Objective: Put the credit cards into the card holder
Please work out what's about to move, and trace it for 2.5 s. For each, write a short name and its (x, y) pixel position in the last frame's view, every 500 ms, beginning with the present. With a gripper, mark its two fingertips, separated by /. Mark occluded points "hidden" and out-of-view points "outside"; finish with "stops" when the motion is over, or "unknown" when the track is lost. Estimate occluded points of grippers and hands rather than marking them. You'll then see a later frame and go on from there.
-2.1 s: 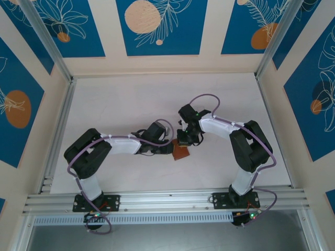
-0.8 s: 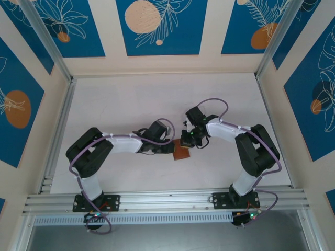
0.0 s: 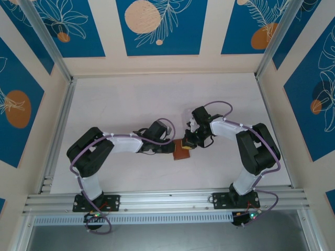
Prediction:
robot's left gripper: (171, 150)/(174, 149) (171, 149)/(175, 149) (171, 149)/(175, 149) (162, 138)/(169, 138) (100, 125)/(120, 123) (90, 125)/(109, 123)
robot's right gripper: (183, 147)/(183, 147) (183, 148)/(183, 148) (183, 148)/(183, 148) (179, 132)/(191, 134) (214, 114)/(232, 119) (221, 119)/(239, 123)

